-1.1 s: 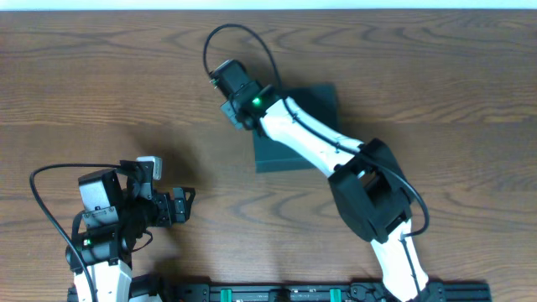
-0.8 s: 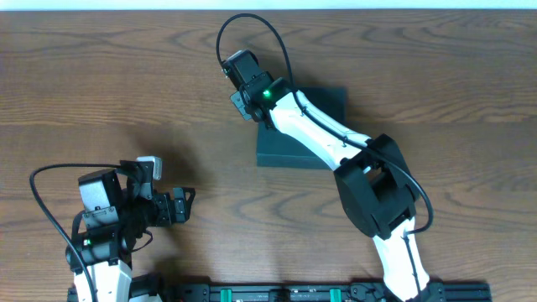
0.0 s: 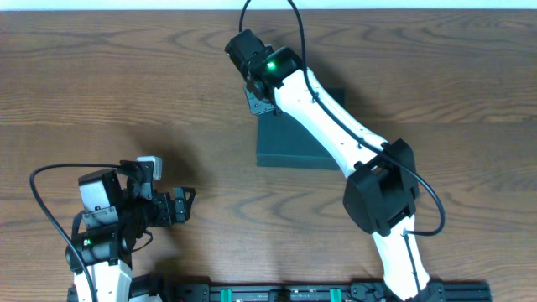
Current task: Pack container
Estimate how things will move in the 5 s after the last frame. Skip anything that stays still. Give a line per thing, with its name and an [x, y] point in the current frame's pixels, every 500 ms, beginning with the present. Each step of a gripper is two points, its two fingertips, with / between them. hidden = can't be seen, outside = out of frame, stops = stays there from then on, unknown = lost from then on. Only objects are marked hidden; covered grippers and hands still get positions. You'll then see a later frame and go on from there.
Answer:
dark green box: [300, 127] [300, 127] [300, 127] [300, 127] [301, 123] [301, 120] [300, 116] [299, 112] [298, 109] stops
robot's right gripper: [274, 98]/[274, 98] [289, 112]/[289, 112] [312, 155]/[312, 155] [317, 177]/[317, 177] [307, 164]/[307, 164] [297, 158]/[297, 158] [298, 158]/[298, 158] [305, 149]/[305, 149] [299, 144]/[299, 144] [293, 139]/[331, 128] [347, 126]/[389, 114]

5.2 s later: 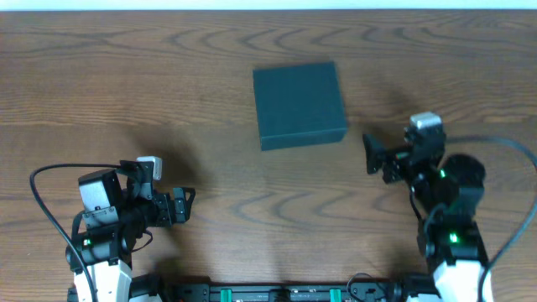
robot's left gripper: [157, 192]/[193, 192] [157, 192]/[193, 192] [157, 192]/[193, 192] [157, 192]/[193, 192] [157, 192]/[193, 192] [157, 192]/[193, 192] [155, 160]/[197, 176] [133, 133]/[186, 147] [138, 154]/[187, 162] [137, 166]/[181, 169] [135, 167]/[180, 169]
robot's right gripper: [366, 135]/[409, 125] [376, 165]/[416, 161] [374, 178]/[413, 177] [368, 171]/[410, 163] stops

